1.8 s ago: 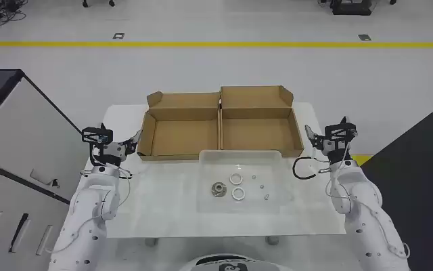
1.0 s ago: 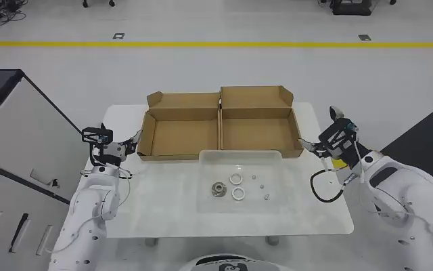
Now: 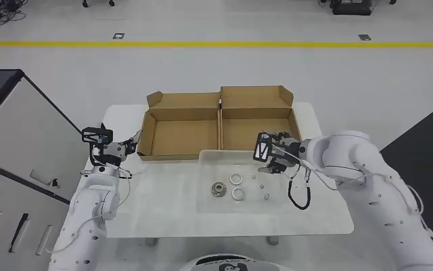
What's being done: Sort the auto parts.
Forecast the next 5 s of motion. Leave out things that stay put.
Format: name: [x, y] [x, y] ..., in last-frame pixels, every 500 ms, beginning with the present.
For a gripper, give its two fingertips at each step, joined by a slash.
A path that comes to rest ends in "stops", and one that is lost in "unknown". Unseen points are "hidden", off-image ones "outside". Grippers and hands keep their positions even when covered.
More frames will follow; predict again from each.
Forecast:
robot's right gripper: [260, 173]/[270, 130] [265, 189]/[268, 147] [271, 197]/[270, 155] [271, 198]/[268, 156] [272, 200]/[266, 159] [269, 195]/[265, 171] [270, 198]/[267, 178] [272, 200]/[269, 182] [270, 201]/[268, 186] [268, 195]/[268, 194] [265, 187]/[265, 186]

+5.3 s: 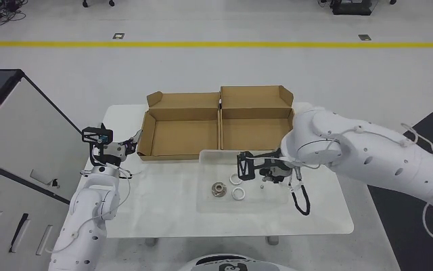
small silver bolt: [263, 180] [264, 174] [264, 173] [260, 173] [256, 160] [267, 135] [287, 122] [301, 125] [310, 116] [311, 107] [303, 105]
robot's right gripper: [267, 175]/[267, 174] [268, 167]/[268, 167] [268, 167]/[268, 167] [268, 167]/[268, 167] [253, 158]/[253, 157] [268, 132]/[268, 132] [284, 122]/[283, 121] [297, 126]/[296, 126] [301, 119]/[300, 119] [328, 94]/[327, 94] [315, 96]/[314, 96]

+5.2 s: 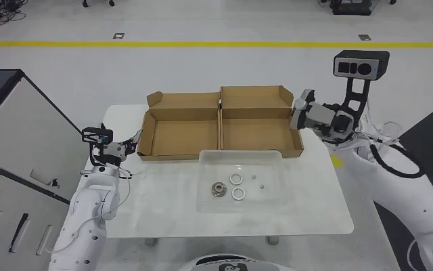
small silver bolt: [300, 104] [334, 90] [332, 99] [305, 129] [310, 130] [325, 123] [327, 117] [309, 114] [290, 106] [282, 107] [279, 115]
robot's right gripper: [295, 108]/[295, 108] [316, 99]/[315, 99] [335, 98]/[334, 98] [298, 131]/[297, 131] [310, 128]/[309, 127] [322, 122]/[322, 122] [322, 122]/[322, 122] [300, 114]/[300, 114] [293, 108]/[293, 108] [283, 101]/[283, 101] [282, 113]/[283, 113]

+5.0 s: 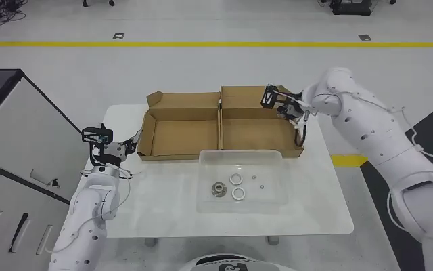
small silver bolt: [279, 115] [278, 131] [281, 138] [281, 140] [281, 140] [280, 140] [280, 140] hidden [280, 140] [280, 140] hidden
robot's right gripper: [282, 113]/[283, 113] [281, 130]/[281, 130] [285, 135]/[285, 135] [284, 139]/[284, 139] [280, 145]/[285, 132] [277, 138]/[289, 108] [274, 143]/[284, 106] [275, 177]/[279, 137] [271, 186]/[274, 145] [269, 198]/[268, 158] [265, 196]/[264, 166]

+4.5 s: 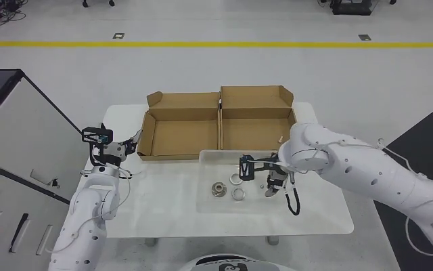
small silver nut: [262, 186] [262, 186] [262, 186] [262, 186] [261, 187] [259, 183] [263, 177] [268, 170] [264, 154] [267, 136] [293, 110]
robot's right gripper: [269, 198]/[268, 158] [265, 196]/[264, 166] [264, 194]/[264, 177] [263, 192]/[263, 177] [263, 191]/[263, 178] [261, 182]/[261, 181] [263, 173]/[263, 172] [270, 166]/[270, 166] [262, 154]/[262, 153] [268, 135]/[268, 135] [287, 114]/[287, 114]

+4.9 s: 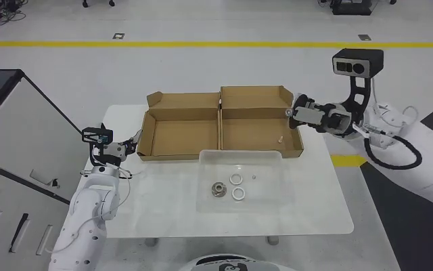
small silver nut: [289, 112] [308, 101] [331, 85] [319, 86] [335, 84] [350, 82] [324, 95] [304, 110] [333, 104] [363, 98] [335, 94]
robot's right gripper: [286, 112]/[285, 112] [286, 115]/[286, 115] [323, 88]/[322, 88] [319, 86]/[318, 86] [295, 99]/[294, 99] [352, 80]/[351, 80] [308, 100]/[307, 100] [302, 112]/[301, 112] [350, 100]/[349, 99] [352, 100]/[351, 100] [348, 94]/[347, 93]

